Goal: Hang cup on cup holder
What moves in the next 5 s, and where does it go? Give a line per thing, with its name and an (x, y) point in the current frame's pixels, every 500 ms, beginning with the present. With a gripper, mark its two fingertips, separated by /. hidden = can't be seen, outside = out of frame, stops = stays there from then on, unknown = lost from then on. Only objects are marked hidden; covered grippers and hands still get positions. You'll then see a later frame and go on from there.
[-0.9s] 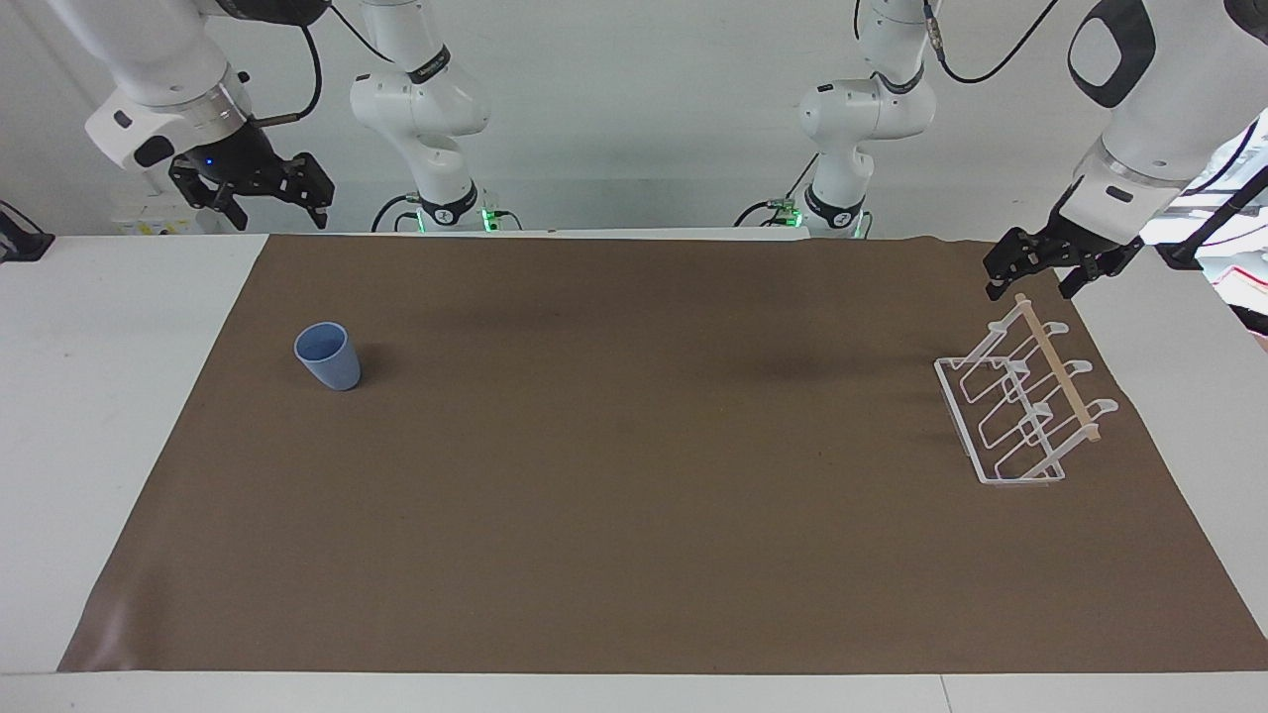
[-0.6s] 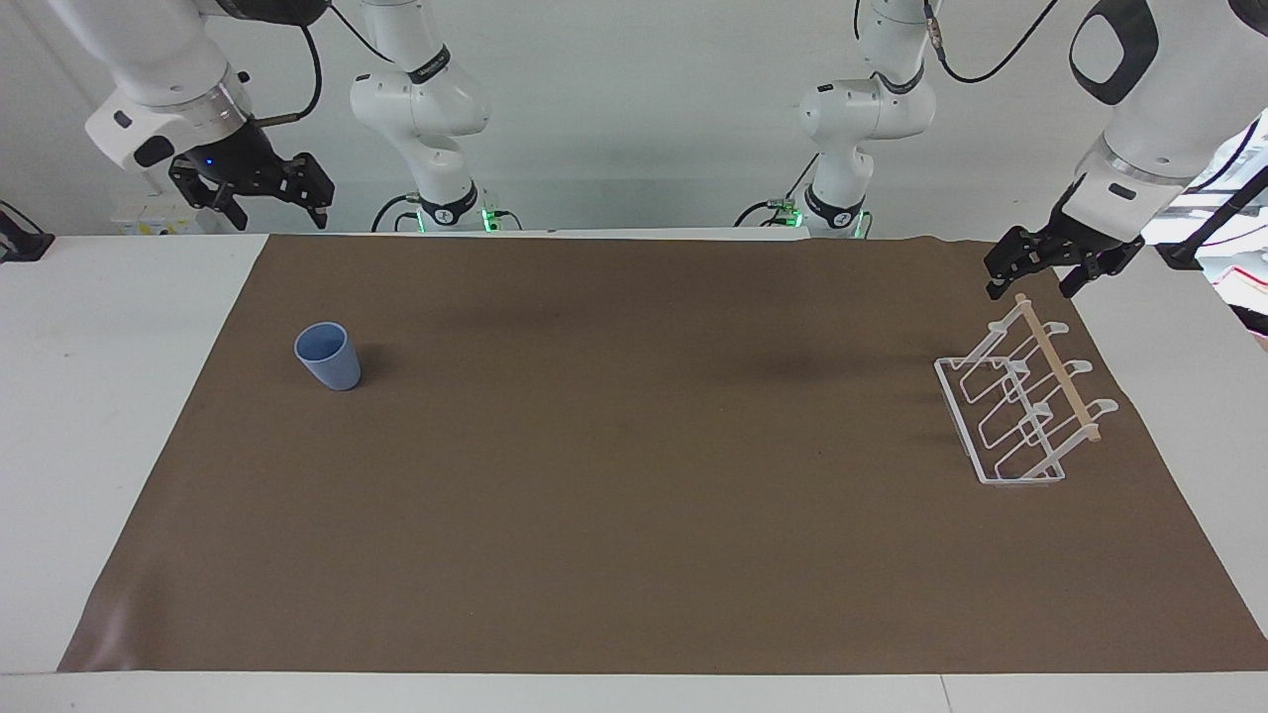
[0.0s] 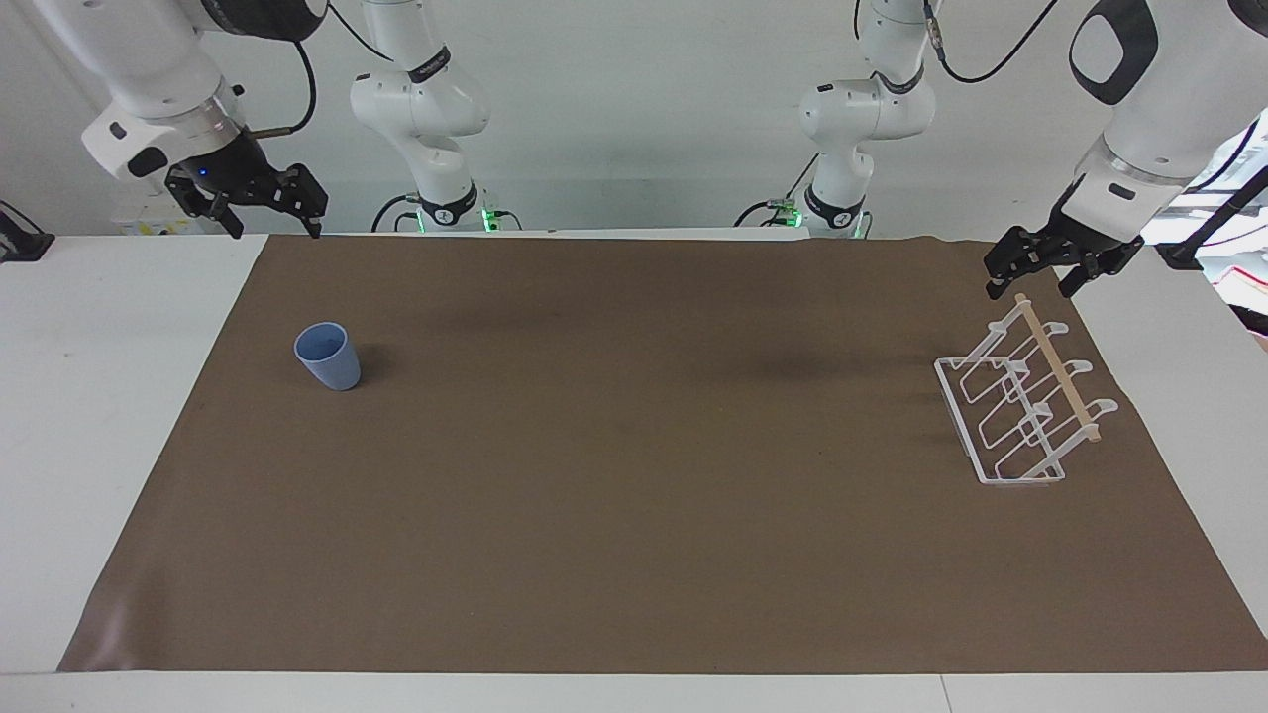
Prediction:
blue plastic cup: (329, 356) (329, 356) (329, 356) (330, 355) (334, 350) (387, 335) (509, 309) (632, 280) (712, 258) stops
robot's left gripper: (998, 293)/(1066, 291) (1002, 293)/(1069, 290) (1002, 293)/(1069, 290) (1002, 293)/(1069, 290) (1002, 293)/(1069, 289) (1002, 293)/(1069, 289) (973, 285)/(1039, 283) (868, 282)/(908, 253) (773, 280)/(776, 230) (757, 278)/(755, 226) (741, 294)/(738, 246)
robot's right gripper: (242, 234)/(315, 234) (257, 315)/(320, 311) (276, 353)/(327, 346) (290, 359)/(332, 352) (315, 358)/(318, 358) (358, 344)/(360, 343) (497, 327)/(499, 325) (616, 288)/(618, 287) (703, 266)/(705, 264) stops

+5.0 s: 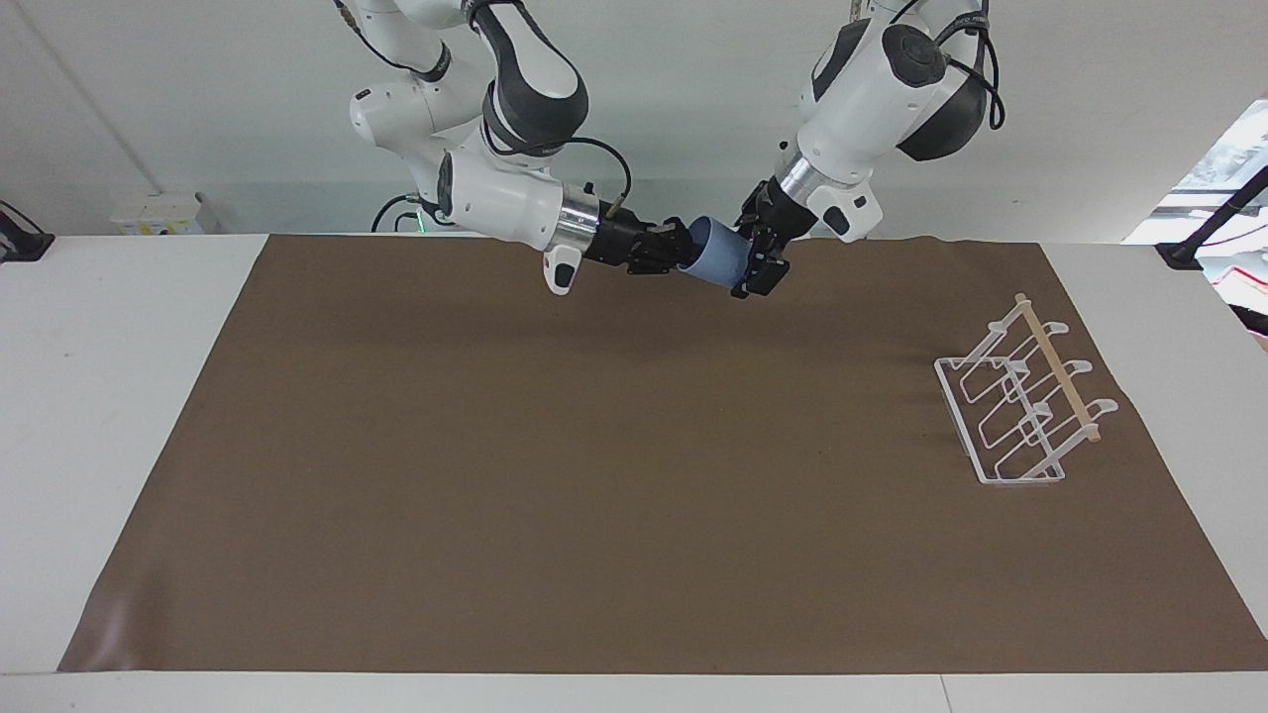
blue plastic cup: (721, 255) (722, 256) (777, 279) (937, 330) (1037, 373) (1076, 389) (1080, 385) (1050, 401) (1025, 418) (1019, 426) (1020, 427)
robot's left gripper: (740, 294)/(737, 247) (733, 291)/(730, 253) (802, 316)/(797, 279) (964, 355)/(962, 314) (1050, 403)/(1050, 353) (1101, 421)/(1095, 370) (1101, 412)/(1093, 363) (1102, 411)/(1093, 362) (1090, 426)/(1082, 363) (1084, 423)/(1076, 361) (1097, 370)/(1120, 309)
robot's right gripper: (707, 264)/(708, 263) (705, 265)/(708, 264) (685, 276)/(714, 257) (557, 335)/(595, 316) (364, 356)/(416, 353) (239, 265)/(303, 270) (204, 218)/(275, 227) stops

